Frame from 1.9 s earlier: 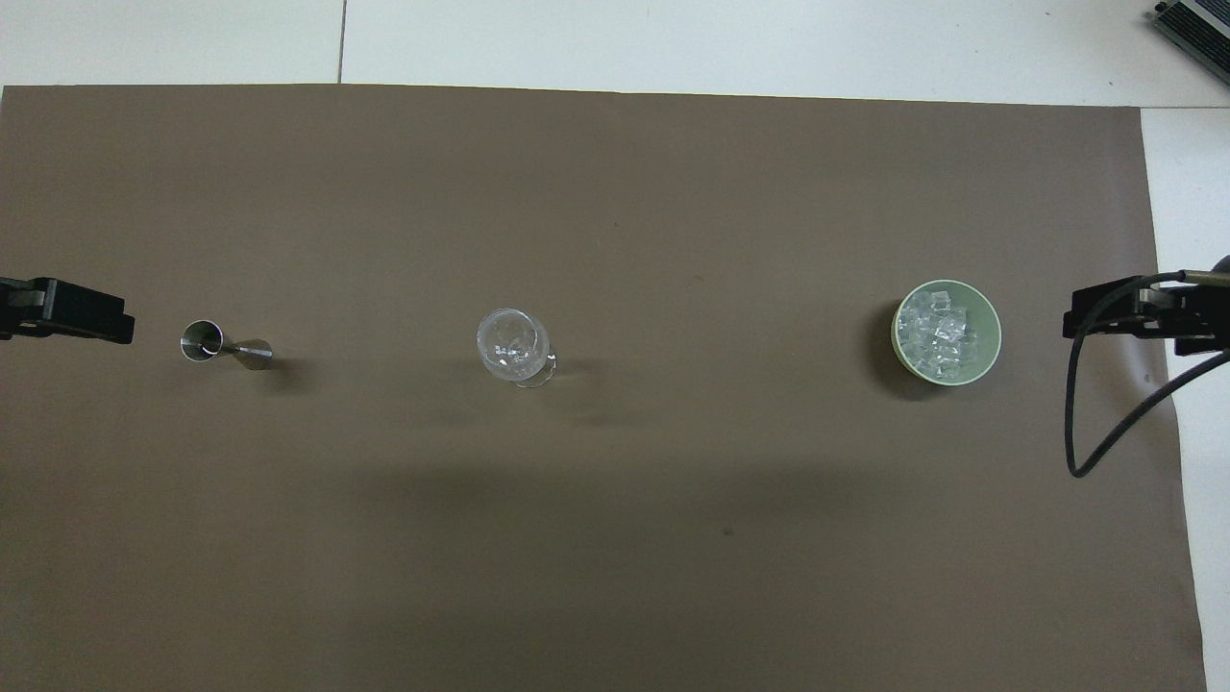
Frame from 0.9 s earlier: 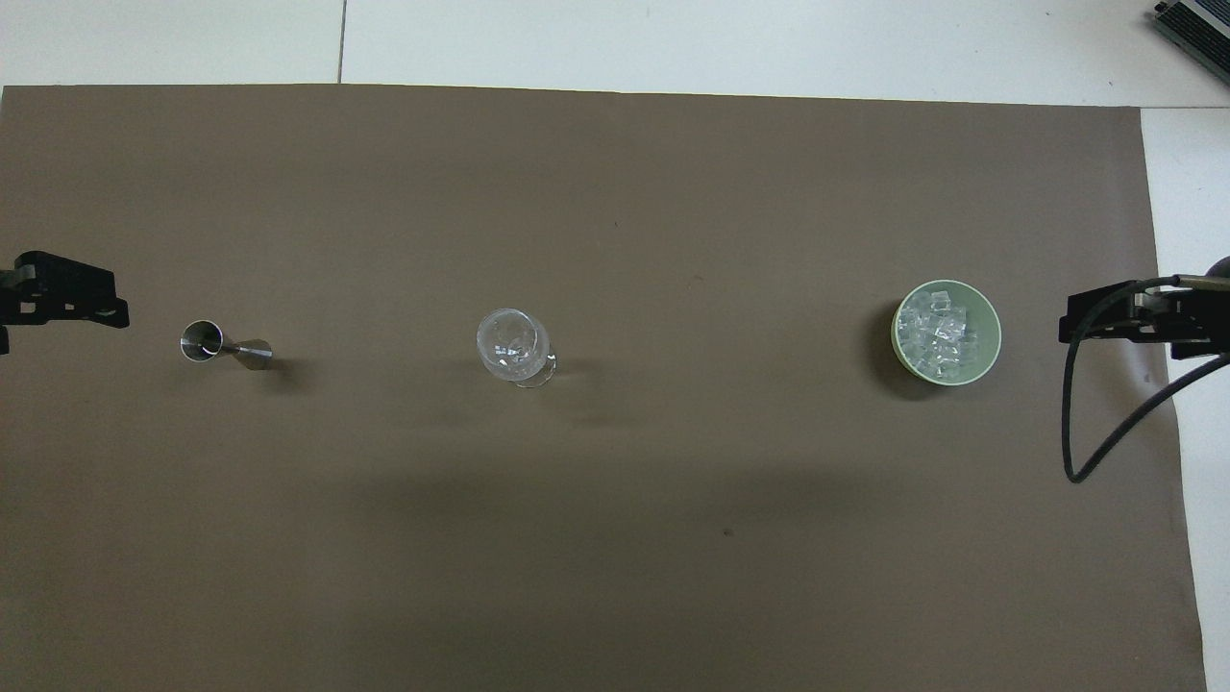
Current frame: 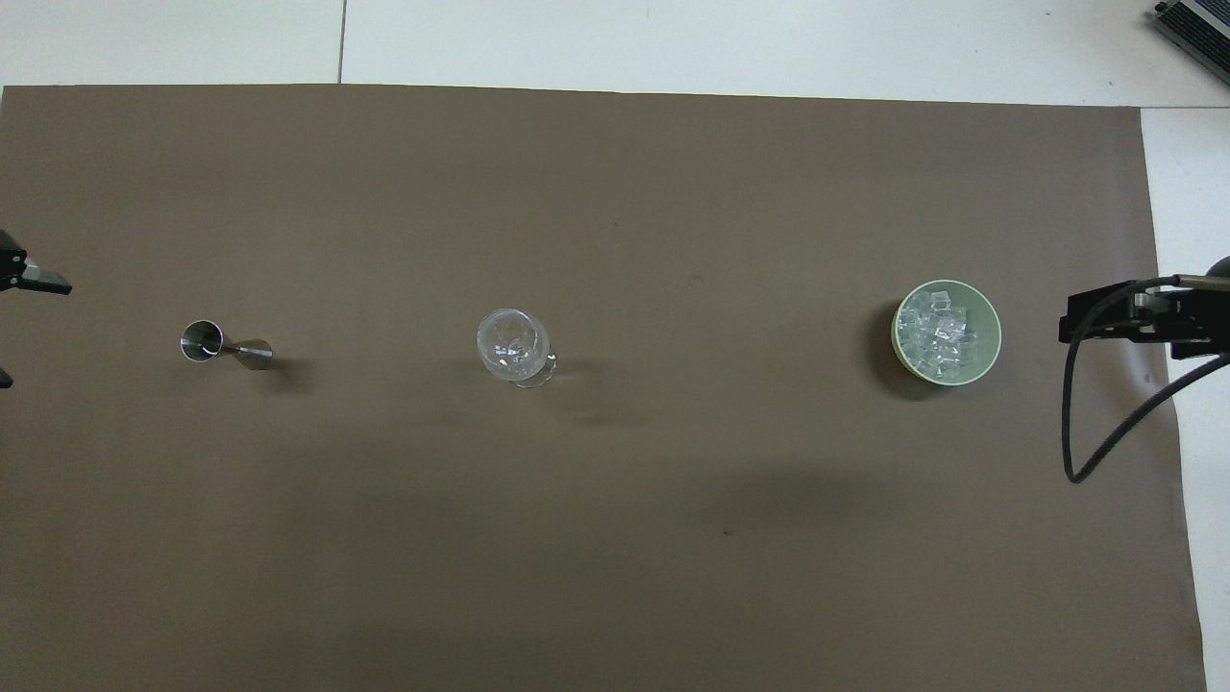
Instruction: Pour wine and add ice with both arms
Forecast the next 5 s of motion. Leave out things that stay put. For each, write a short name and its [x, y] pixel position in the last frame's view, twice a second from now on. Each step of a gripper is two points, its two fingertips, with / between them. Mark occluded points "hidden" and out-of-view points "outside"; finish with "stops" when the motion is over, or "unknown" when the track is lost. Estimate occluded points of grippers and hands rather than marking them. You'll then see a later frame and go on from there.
robot's left gripper: [53, 285]/[1, 373] outside outside/[10, 395] outside/[35, 396] [39, 325]/[89, 396] [90, 344]/[138, 409] [142, 354]/[189, 411] [161, 351]/[208, 404] [184, 346]/[231, 395] [194, 339]/[241, 387] [197, 337]/[243, 384]

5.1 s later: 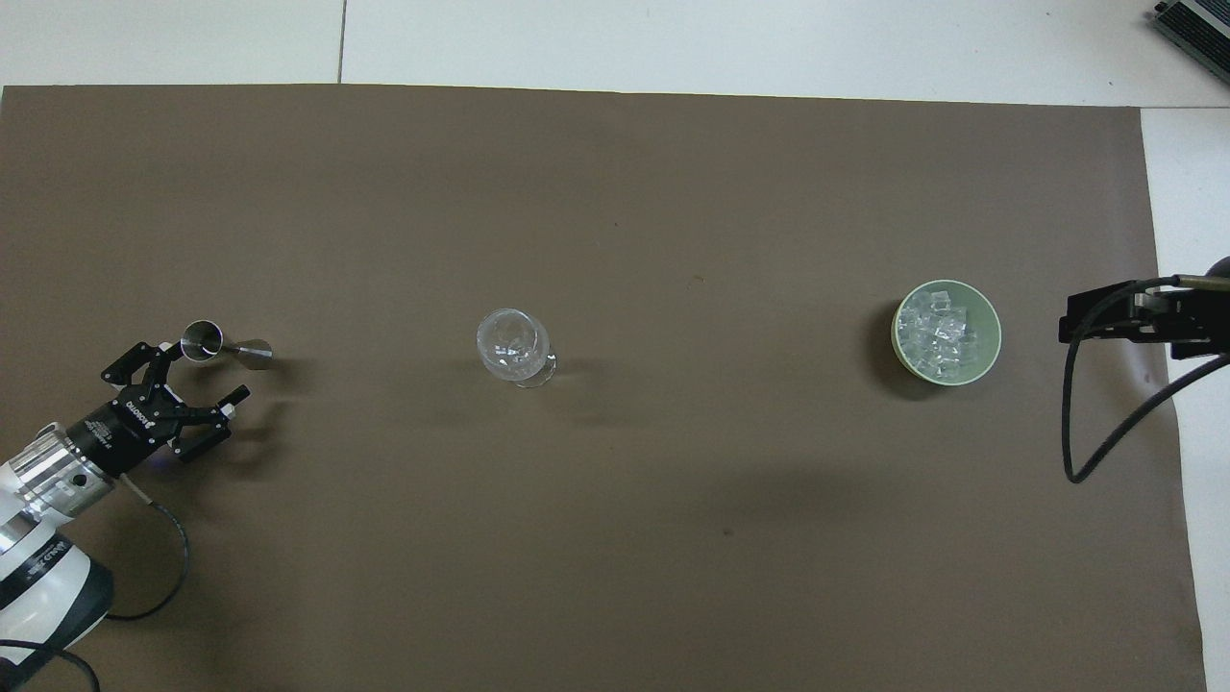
robot's left gripper: [197, 337]/[244, 384] [204, 338]/[251, 383] [201, 334]/[249, 378] [204, 330]/[253, 375] [216, 328]/[257, 365] [223, 329]/[254, 356] [224, 330]/[250, 353] [224, 331]/[247, 351] stops

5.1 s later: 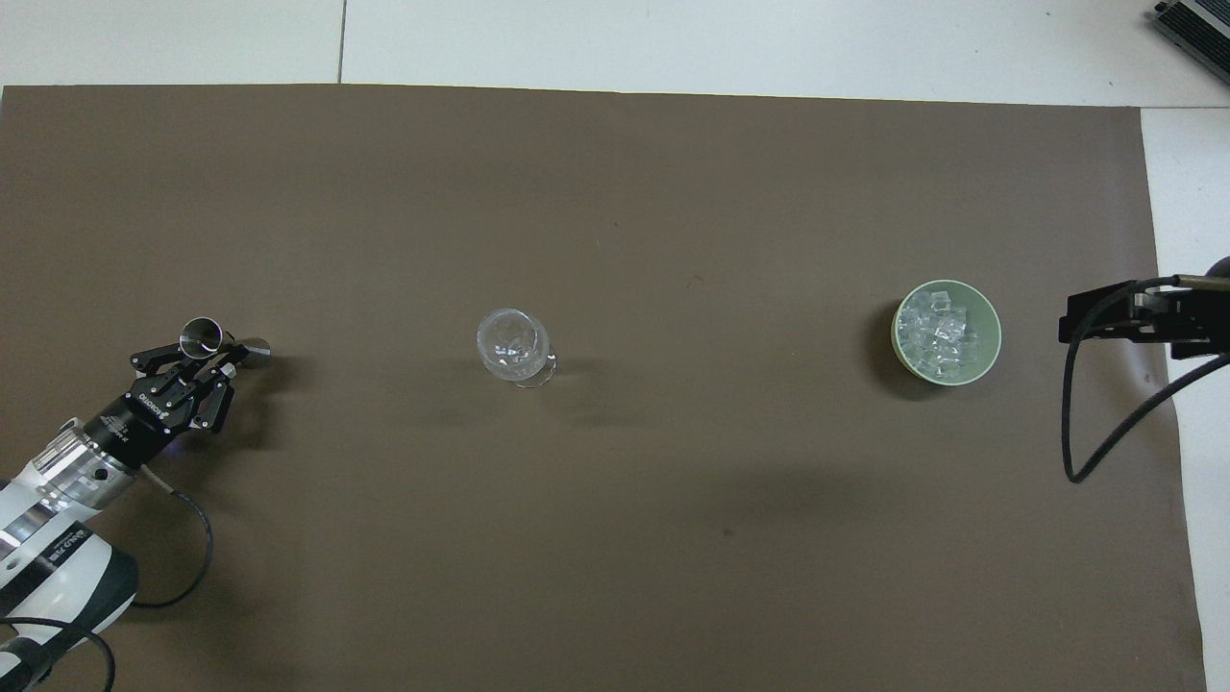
steel jigger: [223, 344] [226, 339] [270, 304] [338, 279] [382, 278] [417, 286] [437, 292] [447, 298] [448, 303] [450, 307] [458, 311]
robot's left gripper: [231, 334]/[242, 344] [231, 330]/[242, 340] [277, 291]/[289, 303] [339, 265]/[353, 277] [378, 267]/[392, 280] [410, 272]/[423, 286] [428, 277]/[441, 291] [436, 280]/[448, 295] [438, 283]/[448, 298] [440, 286]/[449, 301] [449, 291]/[457, 306]

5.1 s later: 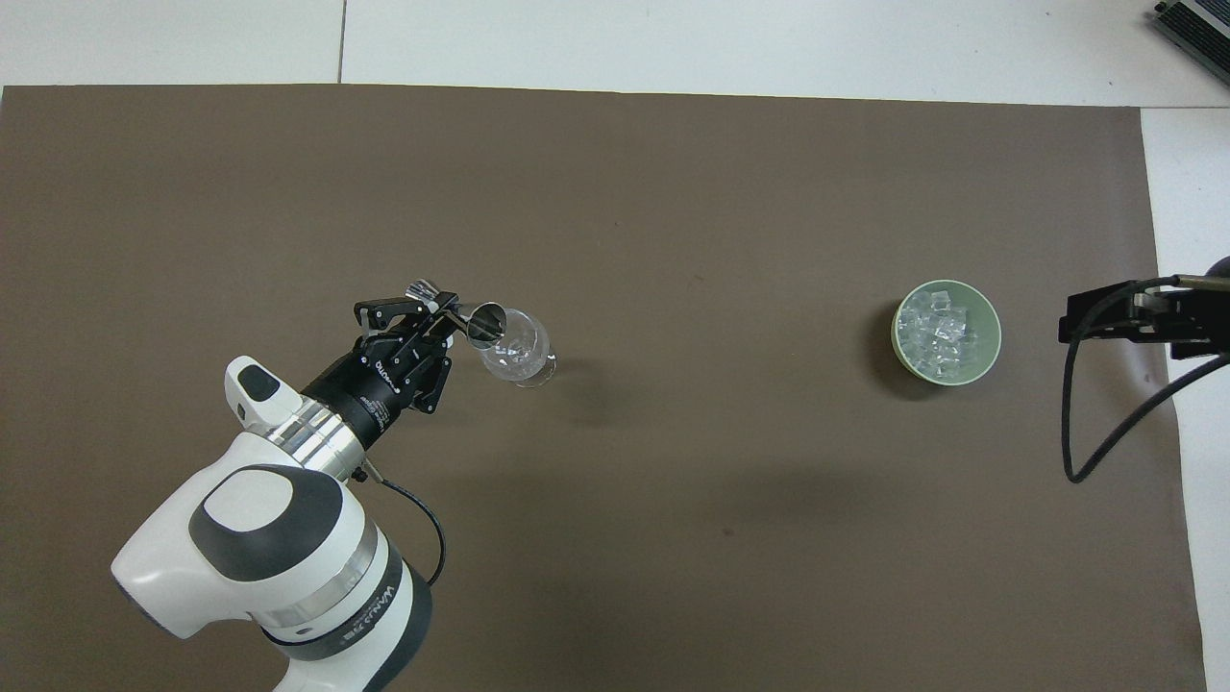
robot's left gripper: [450, 291]/[457, 306] [448, 292]/[454, 307] [443, 290]/[449, 305] [442, 286]/[446, 301] [441, 283]/[445, 298] stops

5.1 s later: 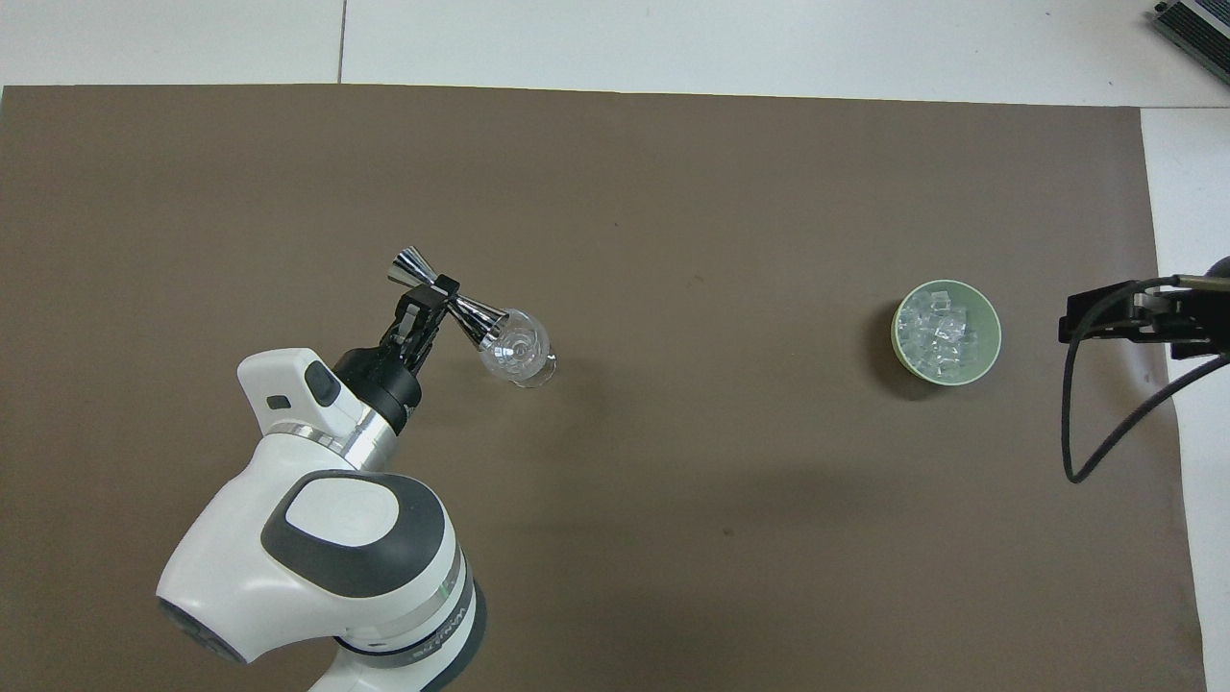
steel jigger: [452, 294] [452, 294] [427, 282] [343, 258] [212, 282] [163, 304] [137, 322] [144, 335] [149, 340] stops
robot's left gripper: [448, 276]/[444, 289] [448, 275]/[444, 288] [432, 265]/[431, 279] [331, 233]/[340, 248] [186, 263]/[204, 276] [144, 301]/[164, 310] [137, 317]/[155, 324] [148, 330]/[164, 336] [152, 333]/[167, 339] stops

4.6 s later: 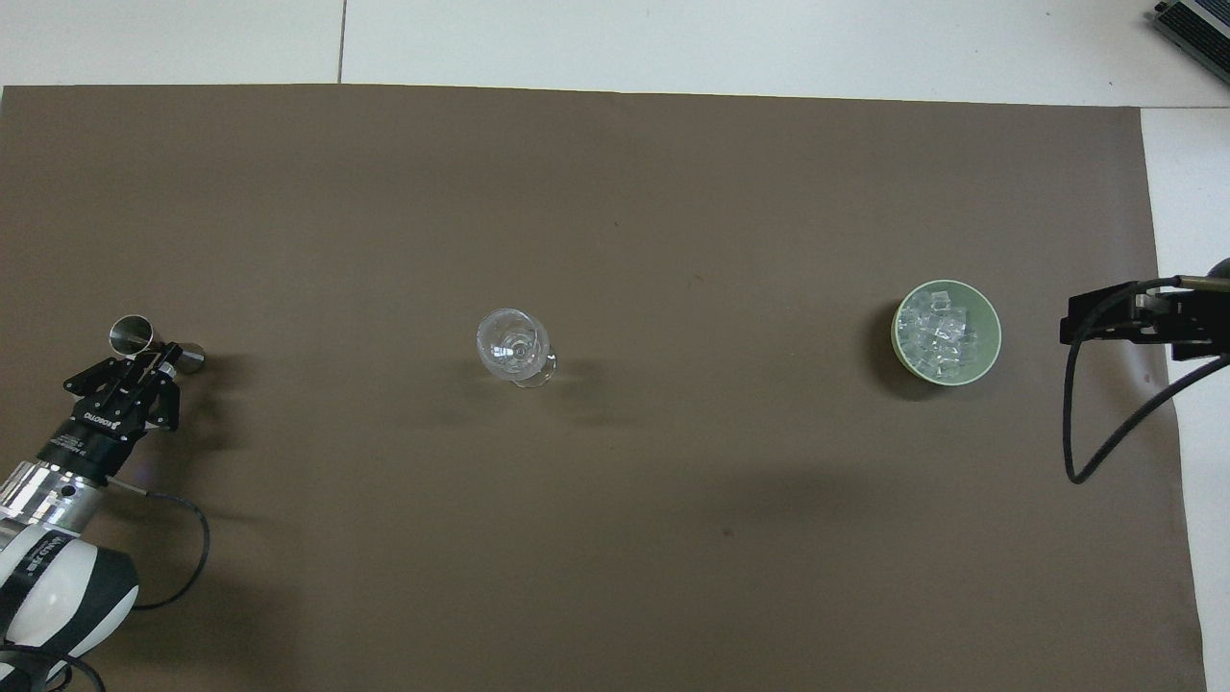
steel jigger: [154, 344] [154, 344] [159, 342] [172, 344] stops
robot's left gripper: [158, 338]/[173, 343] [159, 337]/[173, 342] [163, 335]/[177, 340] [181, 336]/[195, 342] [186, 336]/[200, 342] [185, 335]/[201, 342] [171, 333]/[211, 350] [145, 325]/[208, 351] [134, 311]/[201, 339] [118, 294]/[192, 323] [133, 262]/[214, 309]
robot's right gripper: [1176, 345]/[1070, 330] [1186, 335]/[1080, 319] [1183, 338]/[1078, 322] [1170, 337]/[1066, 323] [1167, 339]/[1063, 326] [1165, 340]/[1062, 327] [1166, 340]/[1062, 328] [1165, 340]/[1062, 330] [1153, 329]/[1052, 328] [1153, 333]/[1053, 333] [1173, 343]/[1069, 336]

